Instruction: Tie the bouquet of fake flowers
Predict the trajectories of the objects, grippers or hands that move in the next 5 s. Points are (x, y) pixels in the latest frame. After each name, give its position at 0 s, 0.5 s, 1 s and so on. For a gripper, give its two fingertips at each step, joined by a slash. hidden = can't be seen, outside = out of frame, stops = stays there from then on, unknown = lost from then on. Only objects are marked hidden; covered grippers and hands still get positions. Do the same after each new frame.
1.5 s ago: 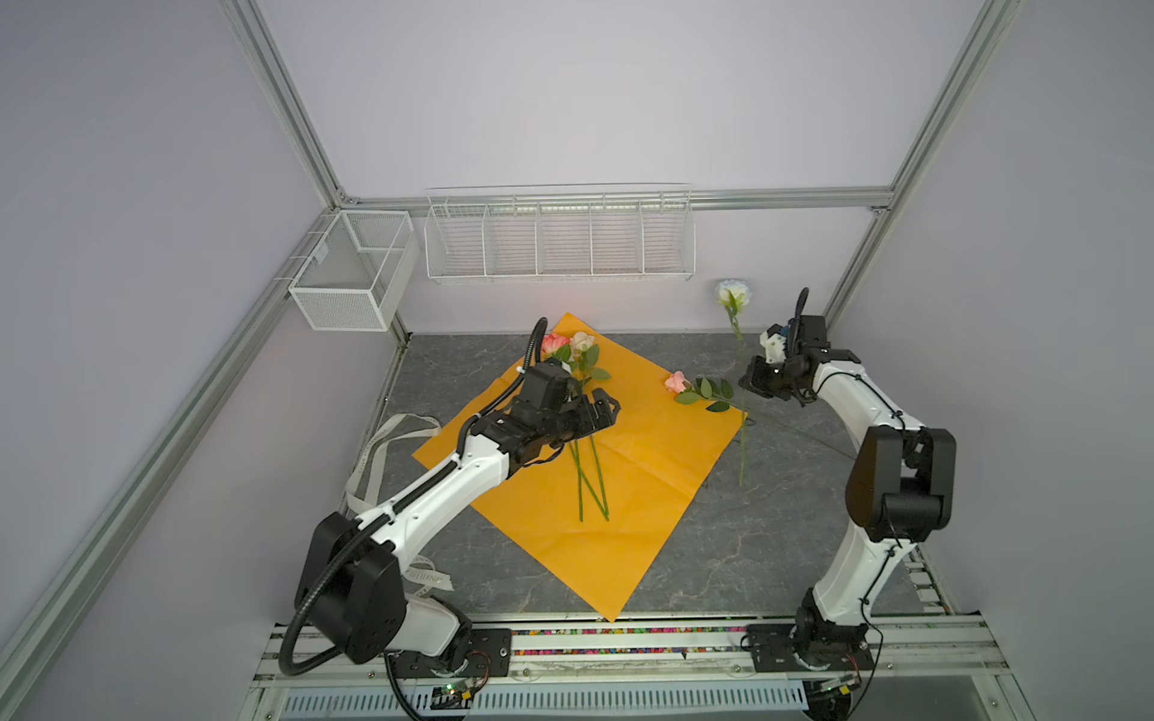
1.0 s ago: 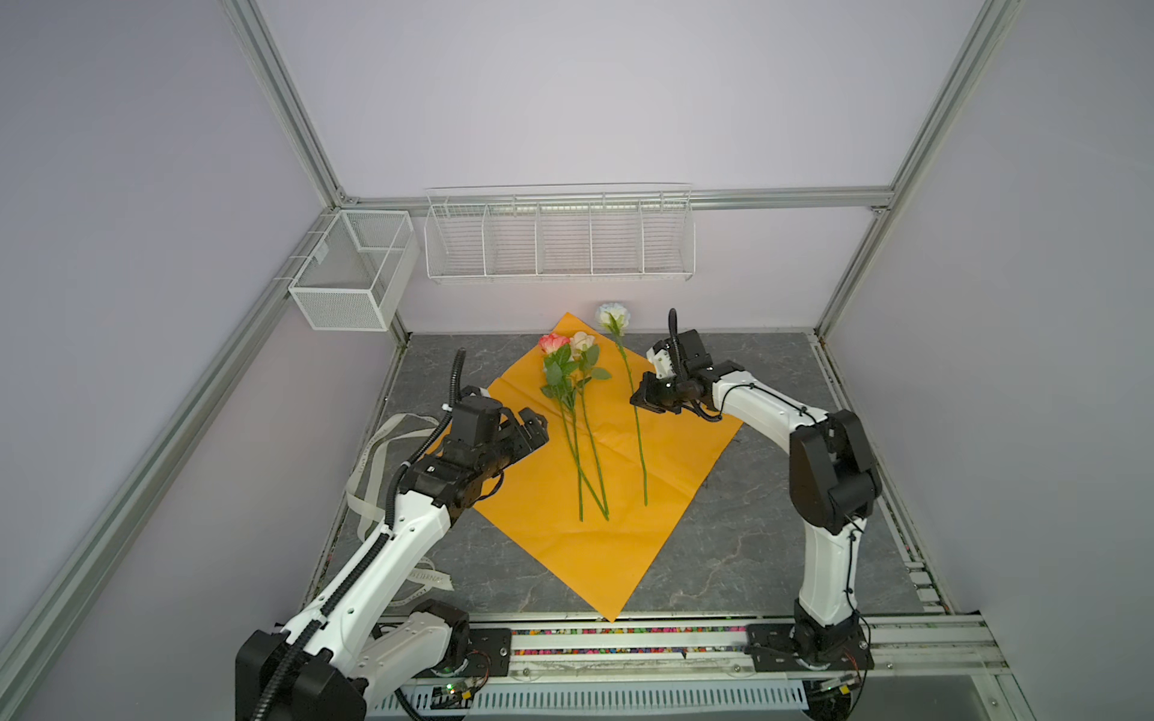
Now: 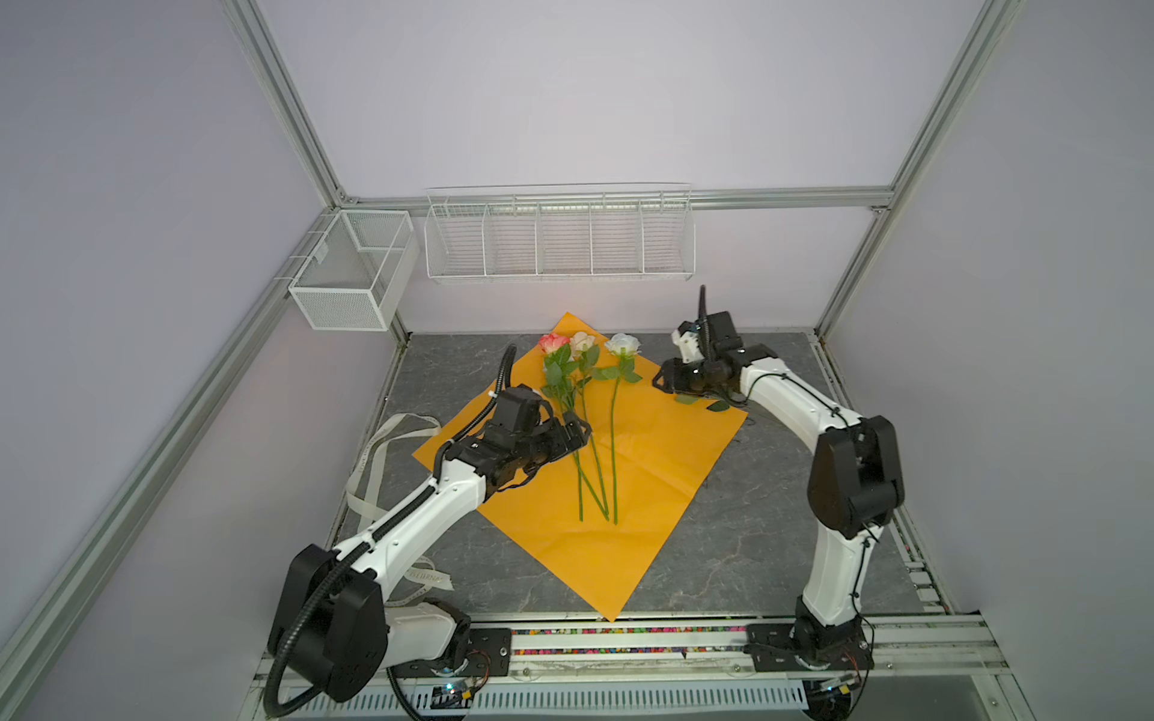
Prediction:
light pink rose: (723, 397) (723, 397) (723, 397) (720, 393) (706, 376) (654, 377) (586, 399) (582, 409) stops
robot's left gripper: (553, 450)/(588, 429) (641, 442)/(679, 430) (660, 446)/(698, 436) (657, 449)/(695, 440) (625, 442)/(666, 431) (526, 449)/(563, 427) (490, 470)/(526, 442) (495, 474)/(530, 446) (509, 479)/(544, 452) (523, 485)/(555, 460) (526, 495)/(556, 471)
robot's right gripper: (654, 384)/(671, 386) (756, 406)/(776, 409) (758, 419)/(778, 415) (763, 416)/(770, 414) (754, 396)/(755, 396) (637, 391)/(638, 391) (583, 404)/(588, 405) (591, 413)/(606, 416) (621, 400)/(634, 406) (604, 400)/(617, 406) (587, 404)/(598, 408)

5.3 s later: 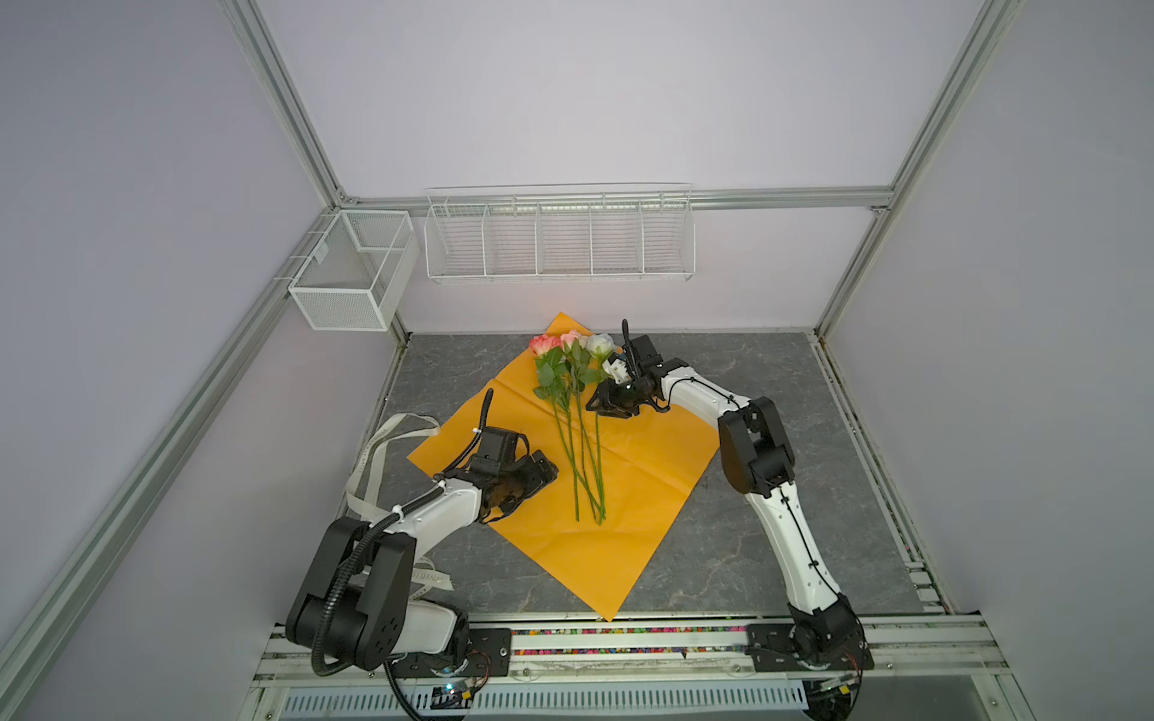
robot's left gripper: (526, 494)/(556, 471) (523, 490)/(554, 466) (517, 501)/(550, 476) (514, 511)/(548, 485) (512, 515)/(547, 489) (507, 506)/(540, 481) (526, 499)/(544, 486) (548, 509)/(562, 499) (541, 511)/(556, 501) (534, 521)/(549, 511) (519, 522)/(534, 512)
robot's right gripper: (587, 407)/(600, 412) (615, 411)/(633, 415) (639, 525)/(663, 533) (627, 549)/(651, 562) (611, 535)/(632, 550) (589, 498)/(609, 511) (590, 478)/(610, 492) (591, 479)/(613, 494) (593, 491)/(617, 494) (605, 524)/(612, 523) (622, 524)/(629, 524)

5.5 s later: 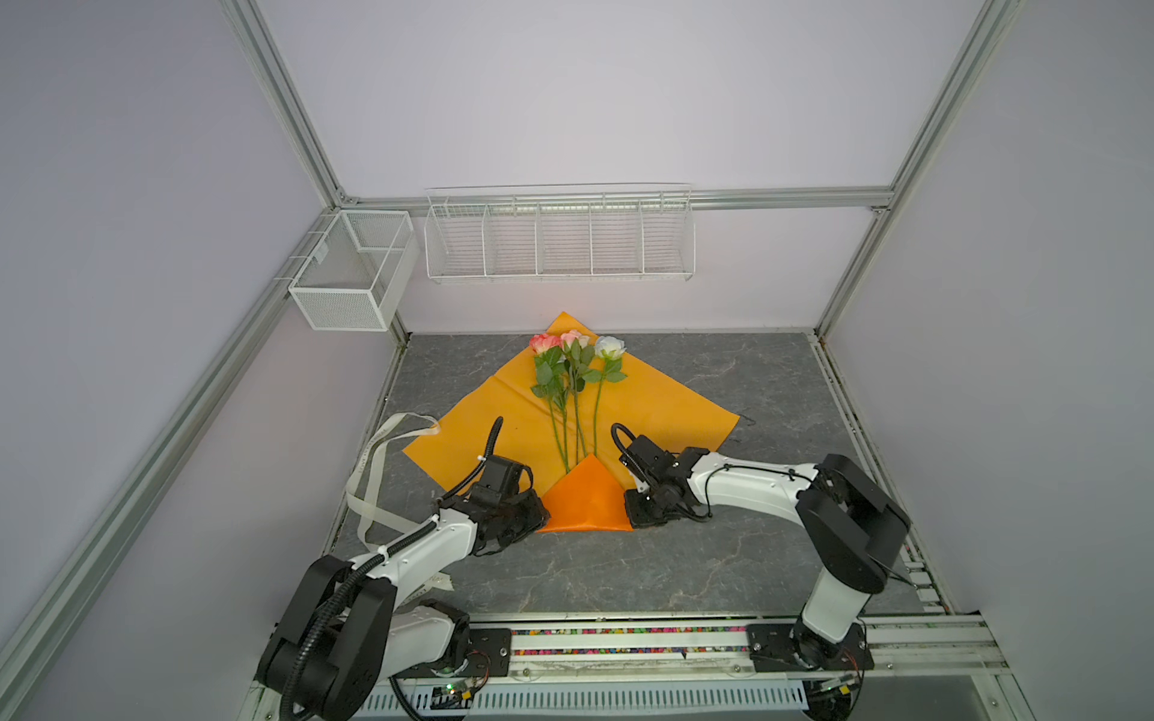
orange wrapping paper: (572, 440) (575, 439) (579, 438) (581, 438) (582, 438) (584, 437) (587, 436) (590, 434) (594, 429) (600, 425) (617, 422)
robot's left gripper: (539, 522)/(548, 516) (554, 527)/(566, 519) (559, 522)/(571, 514) (557, 524)/(568, 516) (547, 513)/(564, 501) (459, 517)/(479, 486) (473, 496)/(488, 469) (502, 477)/(507, 451) (505, 459)/(511, 444) (515, 448)/(516, 447) (559, 422)/(560, 421)
robot's right gripper: (636, 521)/(640, 521) (667, 510)/(671, 510) (643, 496)/(652, 495) (592, 505)/(596, 504) (596, 521)/(600, 521) stops

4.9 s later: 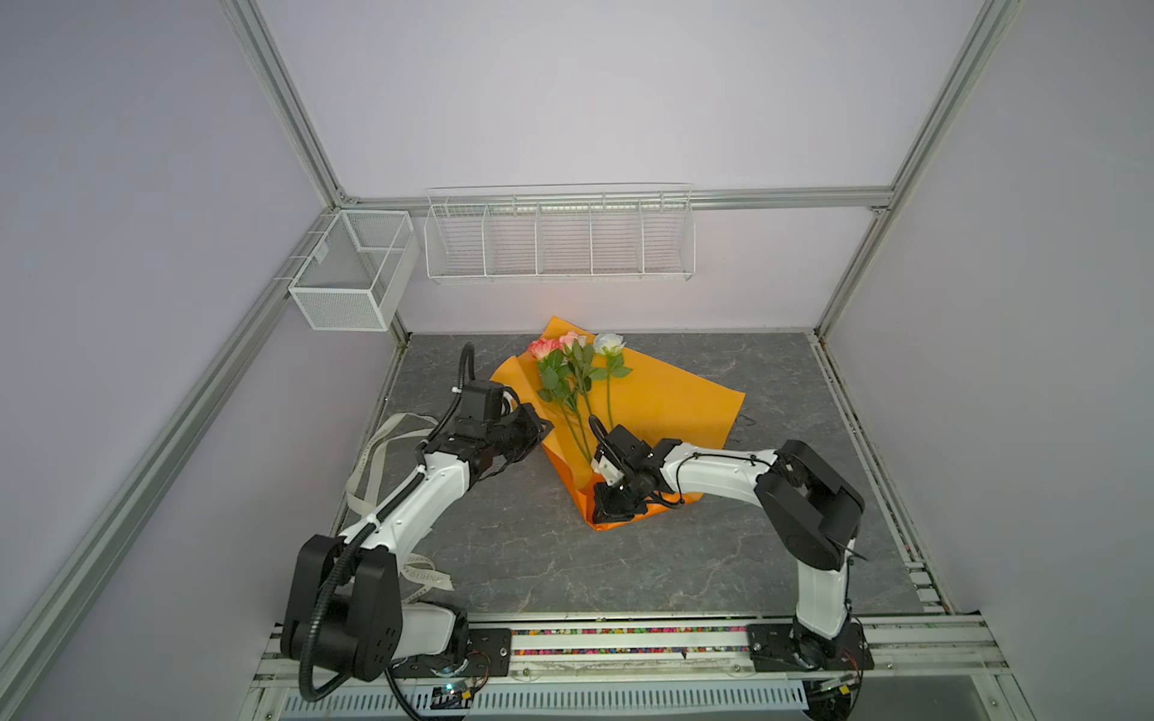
robot's left gripper: (551, 427)/(552, 426) (583, 417)/(584, 416) (608, 427)/(610, 427) (599, 424)/(614, 418) (562, 405)/(582, 392) (551, 405)/(564, 394) (533, 410)/(545, 398) (525, 399)/(536, 387) (500, 386)/(511, 373) (545, 390)/(557, 380) (624, 468)/(634, 464)
robot's right gripper: (594, 520)/(601, 520) (619, 491)/(631, 493) (613, 473)/(638, 475) (607, 470)/(609, 470) (615, 469)/(616, 469) (614, 467)/(615, 467) (616, 474)/(618, 474) (616, 474)/(617, 475) (618, 478)/(620, 479) (615, 464)/(630, 468) (654, 457)/(674, 463)

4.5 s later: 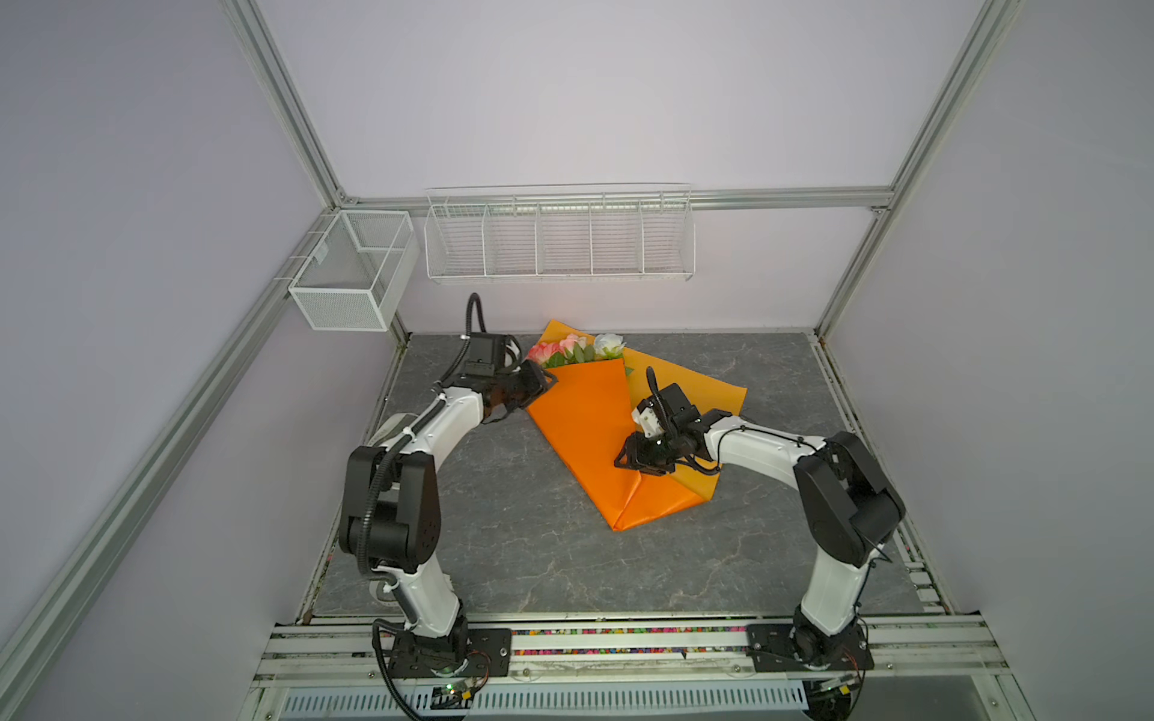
orange wrapping paper: (626, 425) (623, 425) (624, 430) (626, 433) (626, 431) (625, 430) (622, 427) (612, 423) (603, 420) (593, 419) (584, 424)
robot's left gripper: (545, 390)/(557, 381) (624, 468)/(634, 464) (634, 501)/(643, 497) (639, 512)/(648, 509) (644, 528)/(654, 526) (643, 527)/(653, 526) (652, 519)/(662, 517) (651, 521)/(659, 519) (650, 516)/(657, 515) (629, 499)/(635, 498) (561, 470)/(571, 463)
robot's right gripper: (615, 464)/(630, 468) (654, 457)/(674, 463) (701, 468)/(723, 480) (712, 469)/(733, 486) (704, 464)/(722, 479) (703, 453)/(710, 461) (704, 442)/(705, 443) (682, 427)/(683, 428) (652, 424)/(653, 425) (630, 427)/(632, 428) (600, 445)/(603, 445)

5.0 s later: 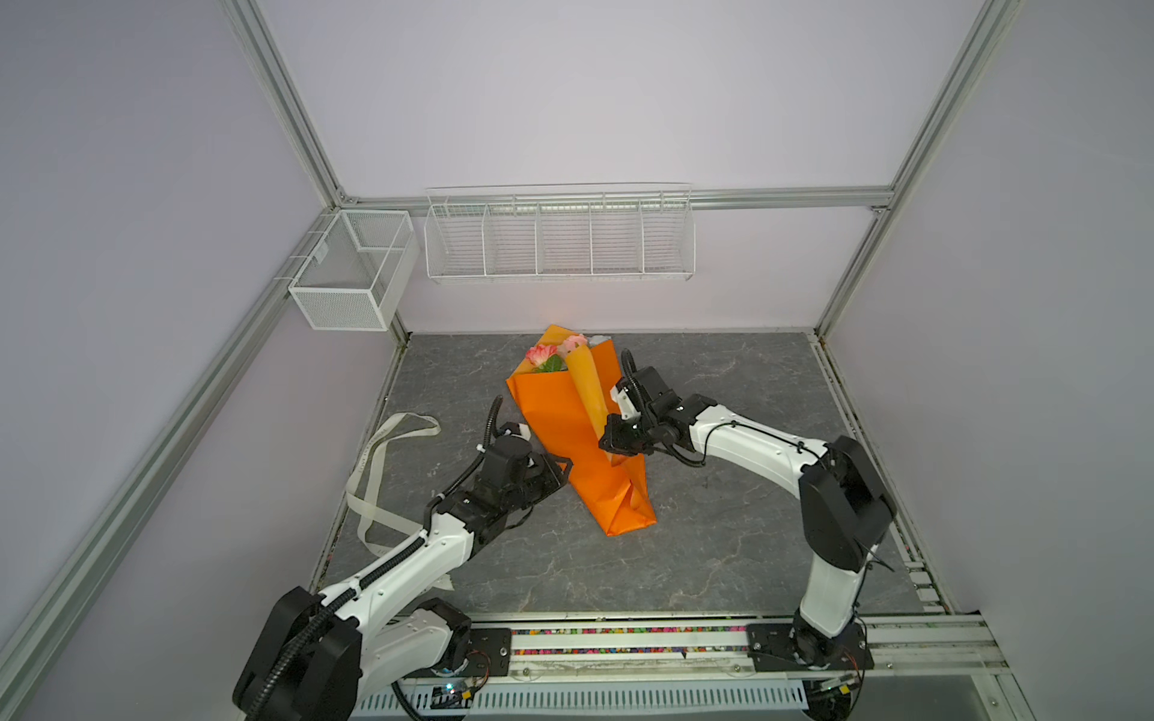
robot's left gripper: (561, 470)/(571, 463) (556, 473)/(573, 453) (550, 442)/(566, 416) (560, 422)/(560, 420) (557, 425)/(558, 424) (552, 419)/(553, 418) (550, 421)/(551, 420) (546, 425)/(547, 424) (547, 426)/(548, 425) (548, 426)/(548, 425) (538, 427)/(552, 415)
robot's right gripper: (600, 445)/(603, 445) (583, 453)/(597, 454) (576, 457)/(592, 459) (595, 452)/(614, 456) (619, 495)/(625, 498) (626, 495)/(631, 497) (614, 476)/(620, 480) (624, 493)/(630, 496) (634, 528)/(638, 530) (625, 496)/(629, 498) (626, 498)/(633, 502)

